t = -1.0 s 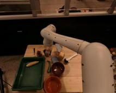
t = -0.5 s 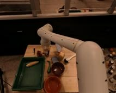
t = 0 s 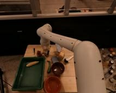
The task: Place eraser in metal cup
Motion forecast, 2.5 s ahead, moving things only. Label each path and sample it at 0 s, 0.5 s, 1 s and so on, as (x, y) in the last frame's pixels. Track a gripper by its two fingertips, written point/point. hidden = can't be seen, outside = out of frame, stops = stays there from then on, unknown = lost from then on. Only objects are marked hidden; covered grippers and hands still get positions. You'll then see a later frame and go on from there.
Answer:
small rectangular eraser: (46, 52) (46, 52) (45, 51) stops
robot gripper: (43, 52)/(48, 52) (43, 52)/(48, 52) (42, 51)/(49, 51) (40, 50)/(50, 51) (39, 49)/(51, 50) (39, 49)/(52, 50)

